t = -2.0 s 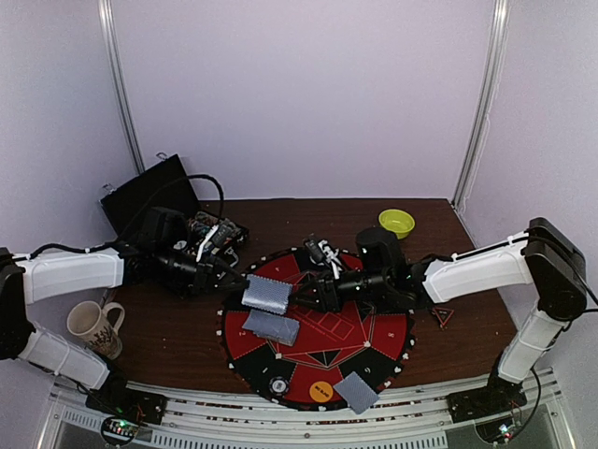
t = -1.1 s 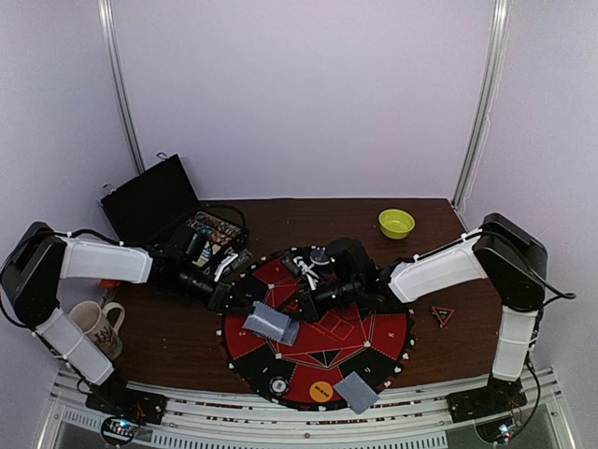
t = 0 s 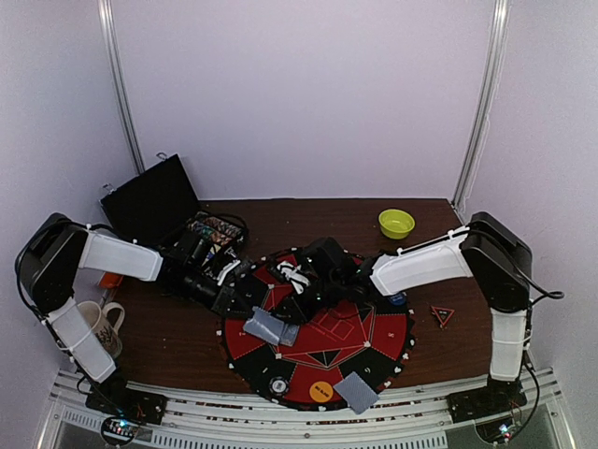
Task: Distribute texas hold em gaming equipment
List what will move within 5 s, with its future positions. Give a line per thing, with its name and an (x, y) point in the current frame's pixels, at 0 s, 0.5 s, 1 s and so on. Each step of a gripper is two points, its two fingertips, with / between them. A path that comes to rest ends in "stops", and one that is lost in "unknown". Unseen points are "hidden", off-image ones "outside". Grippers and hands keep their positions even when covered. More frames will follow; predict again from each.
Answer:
blue-backed playing card: (264, 326) (264, 326) (264, 326) (266, 320) (268, 314) (270, 310) (270, 310) (270, 309) (270, 308) (268, 311) (263, 321)
left gripper: (253, 312)/(251, 316) (253, 312)/(251, 316) (253, 312)/(251, 316) (254, 307)/(252, 311) (256, 301)/(254, 305) (256, 298)/(254, 301) (256, 297)/(254, 301) (256, 297)/(254, 301) (255, 296)/(253, 300) (254, 299)/(252, 303) (252, 310)/(250, 313)
right gripper: (270, 311)/(277, 319) (266, 317)/(273, 323) (263, 322)/(269, 327) (269, 321)/(274, 326) (280, 317)/(283, 322) (289, 314)/(291, 318) (291, 313)/(292, 316) (290, 312)/(291, 316) (290, 311)/(291, 315) (287, 311)/(289, 316) (279, 314)/(283, 323)

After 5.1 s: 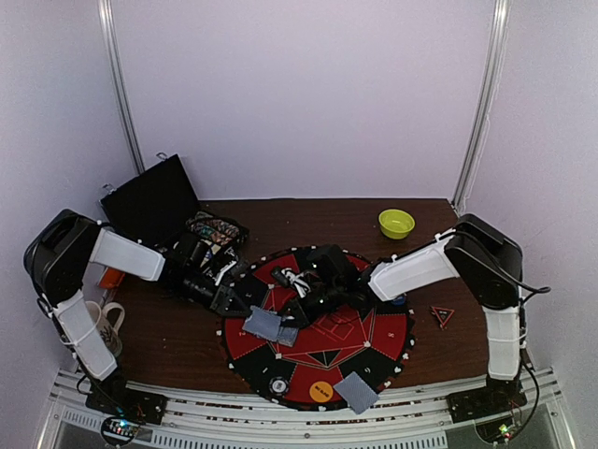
blue-backed playing card: (263, 323) (259, 329) (258, 330) (258, 324) (259, 300) (258, 263) (258, 248) (265, 246) (354, 274) stops
left gripper: (251, 311)/(249, 315) (253, 312)/(248, 320) (249, 311)/(245, 327) (244, 316)/(242, 324) (243, 297)/(241, 301) (241, 263)/(240, 267) (241, 250)/(240, 253) (243, 245)/(244, 259) (243, 261)/(246, 275) (245, 267)/(247, 280) (245, 268)/(247, 281)
right gripper: (278, 314)/(282, 325) (274, 318)/(280, 324) (274, 319)/(279, 324) (278, 318)/(279, 325) (277, 316)/(278, 322) (279, 275)/(278, 284) (278, 254)/(269, 264) (273, 246)/(275, 250) (358, 269)/(362, 272) (359, 265)/(362, 267) (355, 261)/(359, 263)

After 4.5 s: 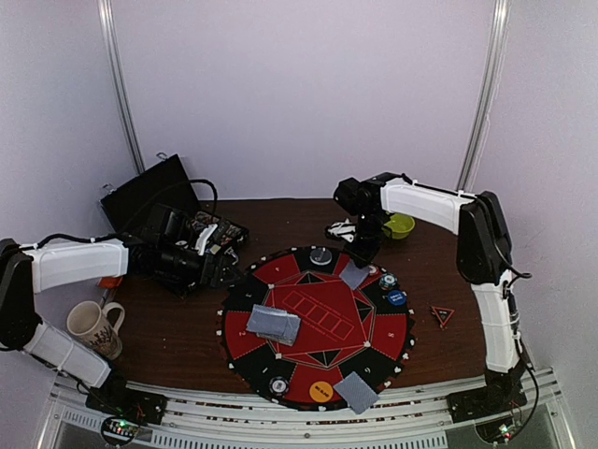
blue-backed playing card: (355, 273) (353, 269) (351, 265) (353, 261) stops
blue-backed playing card: (270, 321) (270, 321) (270, 321) (270, 321) (270, 321) (270, 321) (269, 321) (266, 321) (263, 320) (258, 319) (255, 320)
left gripper: (245, 268)/(247, 281) (245, 268)/(247, 281) (245, 268)/(247, 281) (248, 281)/(248, 295) (252, 294)/(249, 310) (254, 301)/(250, 316) (258, 303)/(253, 316) (260, 305)/(255, 318) (258, 304)/(254, 317) (252, 306)/(252, 319) (246, 317)/(244, 323)
right gripper: (358, 265)/(362, 267) (354, 261)/(359, 263) (351, 259)/(357, 261) (334, 239)/(346, 247) (317, 218)/(334, 233) (276, 294)/(292, 306) (267, 318)/(283, 332) (260, 319)/(276, 333) (263, 319)/(279, 334) stops

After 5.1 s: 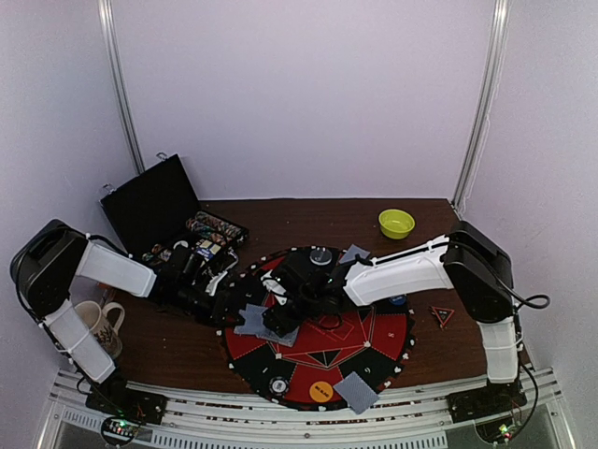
blue-backed playing card: (255, 320) (268, 323) (272, 324) (269, 325) (265, 327) (262, 297) (262, 289) (273, 298) (350, 359) (357, 378) (360, 383)
left gripper: (245, 318)/(243, 324) (255, 319)/(253, 325) (260, 321)/(258, 326) (257, 324)/(255, 329) (250, 325)/(248, 329) (244, 295)/(242, 299) (243, 286)/(241, 291) (242, 282)/(241, 290) (238, 257)/(240, 271) (233, 259)/(235, 274) (233, 262)/(235, 277)
right gripper: (264, 322)/(280, 336) (278, 308)/(295, 317) (283, 310)/(300, 316) (283, 318)/(299, 324) (284, 319)/(300, 324) (283, 294)/(291, 304) (272, 284)/(277, 292) (274, 292)/(277, 295) (353, 351)/(356, 355) (360, 370)/(363, 374) (365, 377)/(367, 380)

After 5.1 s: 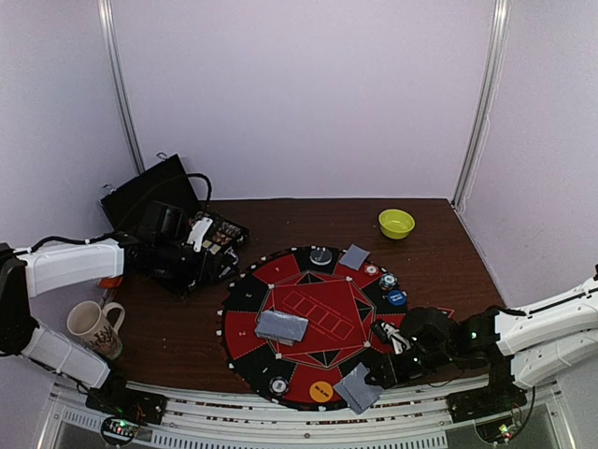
blue-backed playing card with black pips: (282, 325) (282, 325) (282, 325) (280, 324) (278, 324) (275, 324) (271, 324) (268, 321) (247, 301) (232, 286) (230, 285)
left gripper: (234, 262)/(235, 277) (234, 262)/(235, 277) (248, 288)/(245, 302) (259, 308)/(254, 321) (264, 313)/(260, 324) (263, 319)/(261, 325) (258, 318)/(256, 323) (253, 315)/(251, 319) (233, 296)/(232, 300) (219, 282)/(218, 285) (217, 280)/(216, 284)
right gripper: (365, 378)/(368, 382) (365, 378)/(373, 386) (308, 319)/(321, 330) (303, 325)/(313, 333) (295, 325)/(303, 334) (289, 326)/(298, 333) (287, 326)/(297, 334) (289, 328)/(305, 337) (283, 330)/(292, 342) (277, 332)/(282, 346) (275, 333)/(280, 348)

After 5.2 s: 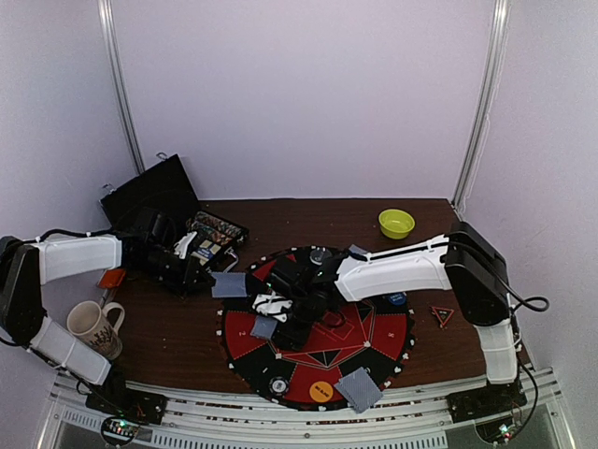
blue-backed playing card with black pips: (229, 284) (229, 283) (249, 282) (270, 281) (282, 282) (289, 279) (282, 283) (278, 284) stops
deck of blue-backed cards: (273, 329) (266, 341) stops
left gripper: (216, 280)/(215, 283) (216, 279)/(215, 283) (239, 282)/(239, 286) (263, 286)/(263, 290) (275, 289)/(275, 293) (283, 285)/(283, 289) (276, 289)/(276, 293) (270, 288)/(273, 295) (261, 285)/(263, 298) (235, 282)/(230, 301) (247, 307)/(243, 320)
right gripper: (275, 334)/(279, 349) (269, 346)/(285, 359) (302, 310)/(320, 323) (335, 273)/(355, 286) (345, 258)/(367, 272) (346, 258)/(368, 272) (346, 258)/(368, 272) (345, 258)/(368, 272) (338, 264)/(359, 277) (290, 316)/(308, 327) (266, 337)/(281, 350)

